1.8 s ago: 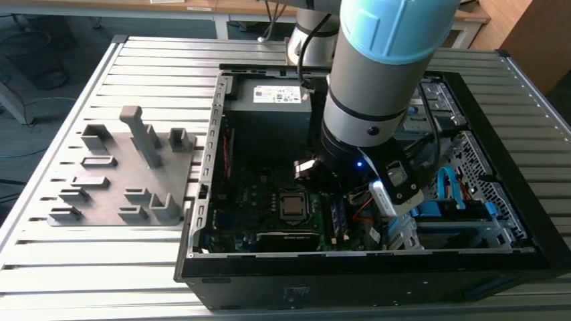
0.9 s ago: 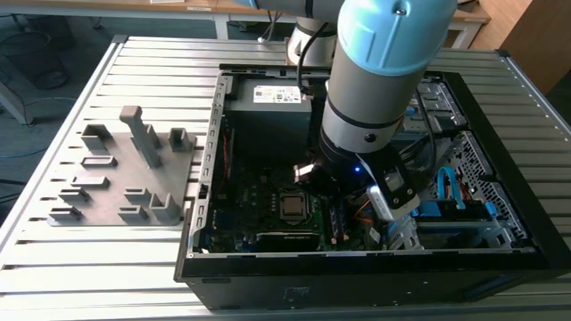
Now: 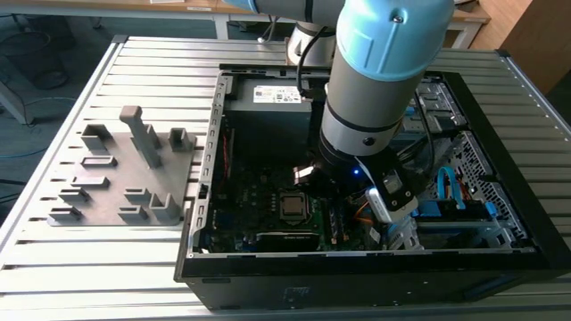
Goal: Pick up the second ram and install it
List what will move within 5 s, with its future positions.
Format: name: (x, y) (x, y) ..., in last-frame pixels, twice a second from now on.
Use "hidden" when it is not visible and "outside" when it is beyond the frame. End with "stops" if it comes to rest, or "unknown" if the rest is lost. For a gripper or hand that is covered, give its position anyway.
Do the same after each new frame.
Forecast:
blue RAM stick: (336, 218) (335, 216) (334, 214) (332, 211) (331, 209) (329, 209) (327, 209) (327, 210) stops

